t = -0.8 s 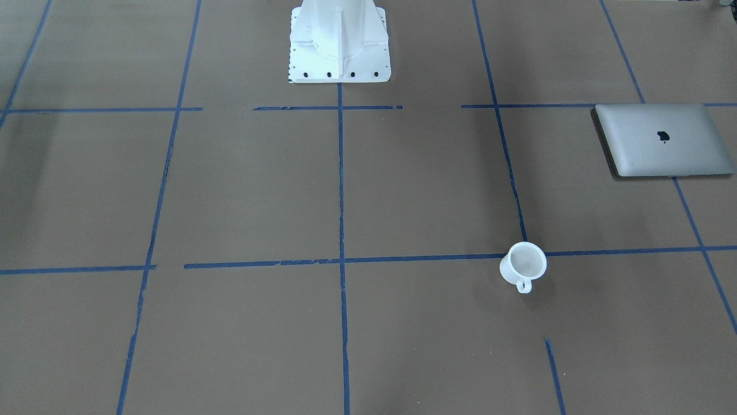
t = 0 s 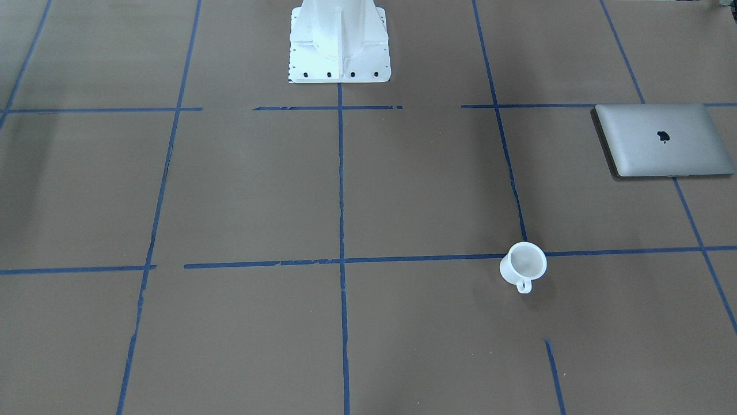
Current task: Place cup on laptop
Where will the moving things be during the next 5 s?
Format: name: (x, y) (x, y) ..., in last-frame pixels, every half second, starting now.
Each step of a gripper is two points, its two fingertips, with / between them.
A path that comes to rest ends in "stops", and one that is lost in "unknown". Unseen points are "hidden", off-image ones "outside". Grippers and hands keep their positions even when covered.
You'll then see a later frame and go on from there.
white cup with handle: (523, 265) (523, 265) (523, 265) (523, 265) (523, 265) (520, 264) (539, 248) (600, 207) (661, 166) (676, 147) (680, 133)
black robot gripper: outside outside outside (597, 253)/(608, 254) (537, 279)/(549, 280) (520, 283)/(530, 285) (540, 267)/(547, 269) (603, 226)/(609, 227) (665, 184)/(671, 186) (680, 164)/(686, 166) (684, 149)/(690, 150)

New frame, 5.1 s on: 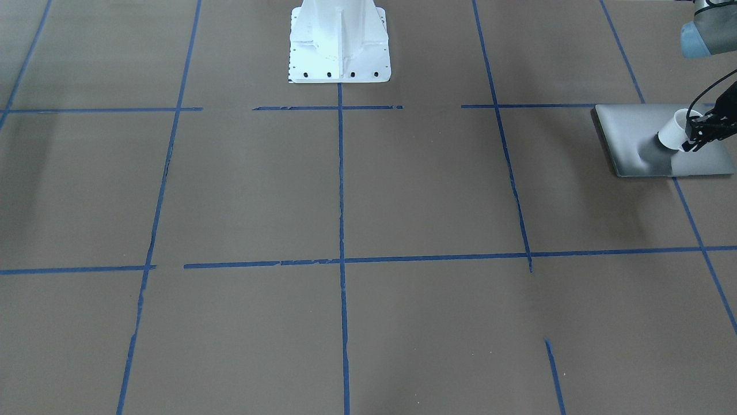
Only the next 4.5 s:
black robot gripper: (685, 146)/(691, 148) (683, 148)/(690, 149) (682, 148)/(692, 150) (694, 145)/(703, 147) (711, 142)/(717, 143) outside outside outside outside outside

